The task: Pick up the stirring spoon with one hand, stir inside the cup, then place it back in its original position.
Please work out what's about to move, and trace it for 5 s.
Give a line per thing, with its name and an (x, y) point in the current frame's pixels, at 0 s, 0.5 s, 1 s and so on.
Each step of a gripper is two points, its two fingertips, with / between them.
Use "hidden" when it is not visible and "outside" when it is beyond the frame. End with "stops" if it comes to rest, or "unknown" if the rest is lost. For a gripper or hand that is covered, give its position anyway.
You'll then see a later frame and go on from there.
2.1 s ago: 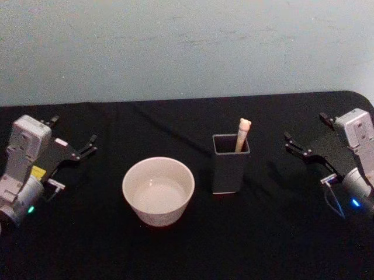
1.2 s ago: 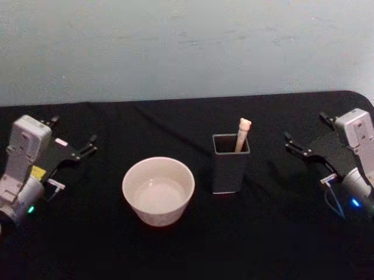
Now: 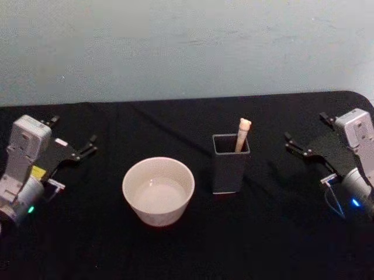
metal spoon with beige bear handle: (238, 150) (238, 150) (238, 150) (238, 150) (238, 150) (238, 150) (238, 150) (237, 151) (236, 151) (237, 138) (239, 115)
robot's right gripper: (289, 135)/(322, 117) (289, 135)/(322, 117) (283, 133)/(316, 115) (265, 140)/(291, 123) (241, 145)/(261, 123) (228, 142)/(247, 120) (228, 142)/(247, 120) (232, 137)/(243, 123) (237, 133)/(241, 128) (233, 129)/(237, 123) (244, 96)/(249, 89)

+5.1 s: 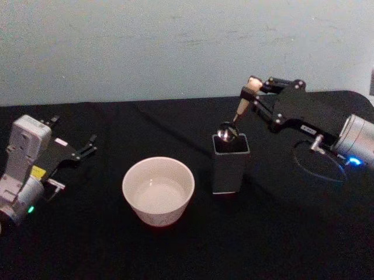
metal spoon with beige bear handle: (240, 110) (212, 123) (184, 136) (166, 149) (161, 160) (161, 166) (170, 170) (166, 182) (158, 183) (163, 171) (168, 174)
robot's right gripper: (246, 89)/(251, 81) (227, 83)/(232, 75) (183, 109)/(188, 101) (162, 134)/(166, 125) (158, 146)/(161, 137) (156, 153)/(160, 145) (169, 152)/(172, 144) (166, 179)/(169, 169) (150, 170)/(154, 161) (159, 154)/(163, 146) (173, 157)/(177, 149)

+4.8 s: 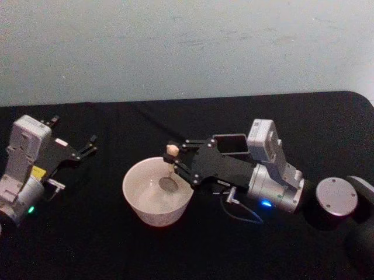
metal spoon with beige bear handle: (170, 169) (164, 181) (161, 189) (167, 181) (173, 172) (169, 184) (163, 176) (164, 168) (174, 172) (163, 187) (160, 172)
robot's right gripper: (167, 155)/(171, 147) (175, 168)/(179, 160) (154, 176)/(158, 167) (157, 155)/(161, 147) (168, 151)/(172, 143) (169, 171)/(173, 163) (151, 165)/(155, 157) (163, 150)/(168, 142) (174, 153)/(178, 145) (161, 176)/(165, 167) (149, 158)/(154, 150)

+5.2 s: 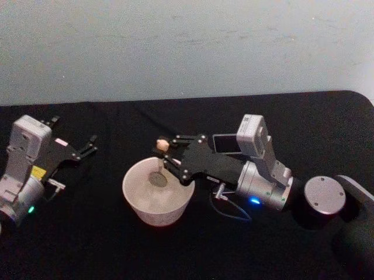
metal spoon with beige bear handle: (160, 164) (167, 160) (181, 130) (215, 107) (243, 112) (245, 124) (240, 137) (237, 146) (235, 151) stops
robot's right gripper: (157, 149)/(161, 142) (165, 145)/(169, 137) (179, 117)/(184, 108) (222, 84)/(228, 75) (249, 97)/(255, 88) (251, 107)/(256, 99) (243, 119)/(248, 112) (238, 129)/(243, 123) (236, 135)/(241, 129) (236, 136)/(241, 130) (231, 139)/(244, 125)

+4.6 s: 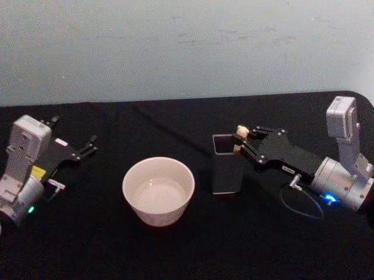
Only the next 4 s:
robot's right gripper: (236, 136)/(241, 130) (230, 140)/(244, 124) (227, 146)/(249, 119) (254, 90)/(285, 69) (262, 127)/(293, 111) stops

